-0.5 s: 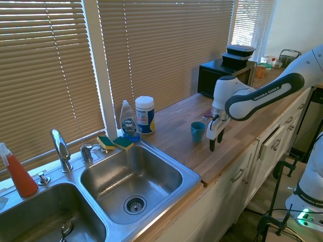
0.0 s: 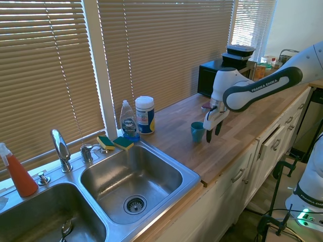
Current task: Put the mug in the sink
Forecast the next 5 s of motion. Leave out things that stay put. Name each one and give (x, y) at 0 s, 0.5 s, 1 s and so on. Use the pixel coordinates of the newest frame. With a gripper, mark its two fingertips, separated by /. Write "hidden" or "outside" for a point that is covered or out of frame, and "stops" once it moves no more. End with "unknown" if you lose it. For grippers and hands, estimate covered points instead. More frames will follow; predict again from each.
teal mug: (198, 132) (198, 132) (198, 132) (198, 132) (198, 132) (198, 132) (196, 130) (185, 130) (167, 139) (146, 154) (124, 169)
gripper: (217, 136)/(209, 143) (214, 122)/(204, 126) (209, 120)/(197, 122) (208, 126)/(196, 129) (206, 132)/(196, 134) (204, 133)/(198, 134) (201, 132)/(200, 133) (192, 126)/(192, 126) (167, 138)/(167, 138) (143, 150)/(143, 150) (128, 168)/(128, 168)

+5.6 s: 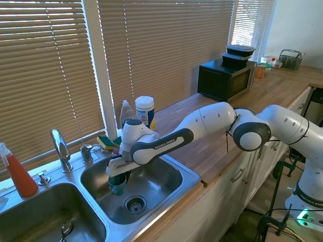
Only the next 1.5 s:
teal mug: (118, 184) (118, 188) (118, 190) (117, 192)

